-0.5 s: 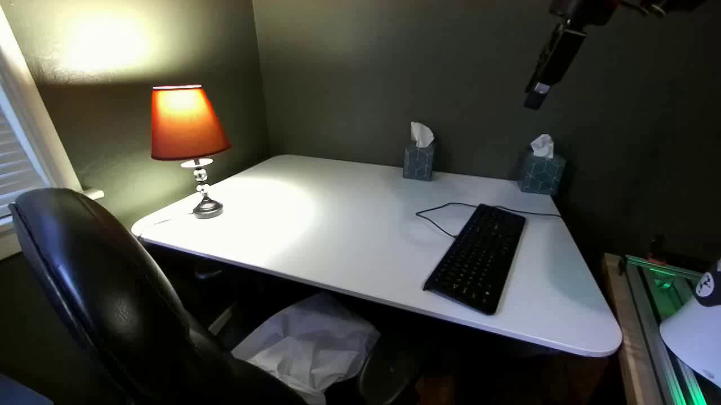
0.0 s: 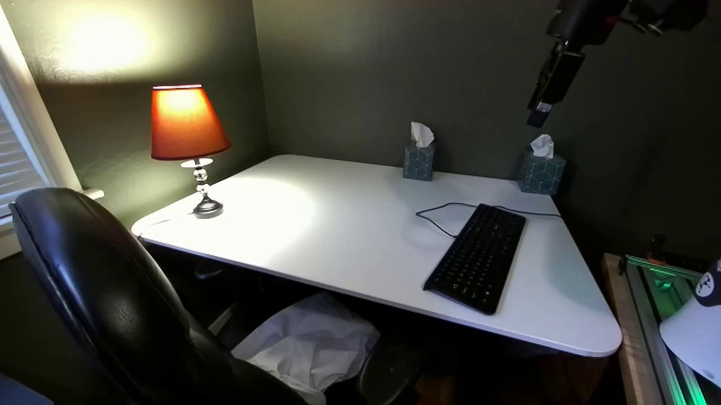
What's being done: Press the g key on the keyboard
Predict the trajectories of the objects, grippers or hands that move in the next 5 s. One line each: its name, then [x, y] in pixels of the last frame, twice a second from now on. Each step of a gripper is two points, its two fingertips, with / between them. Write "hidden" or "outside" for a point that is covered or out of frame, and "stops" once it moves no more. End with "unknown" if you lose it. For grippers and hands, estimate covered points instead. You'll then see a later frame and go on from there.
gripper: [531, 111]/[532, 127] [523, 132]/[523, 146] [521, 180]/[522, 194] [511, 208]/[508, 222] [505, 232]/[502, 240] [497, 244]/[497, 244] [494, 250]/[494, 251] [494, 257]/[494, 257] [488, 262]/[488, 262] [485, 262]/[484, 262] [482, 263]/[482, 263]

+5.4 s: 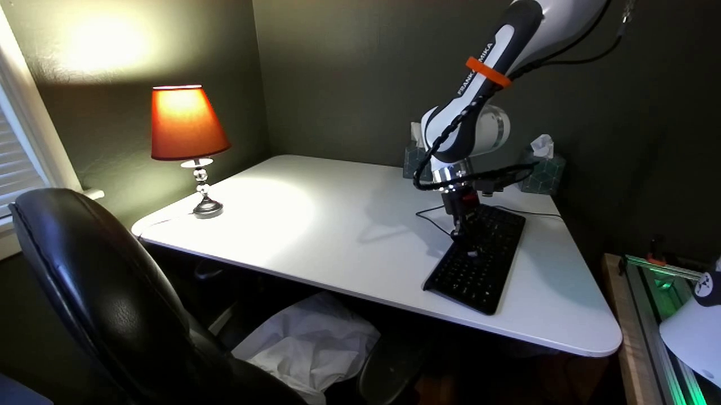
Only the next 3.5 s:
gripper: [480, 265]/[479, 265] [480, 265]/[480, 265] [480, 265]/[480, 265] [480, 265]/[480, 265] [480, 265]/[480, 265] [478, 260]/[478, 260] [478, 250]/[476, 252] [483, 235]/[473, 242]

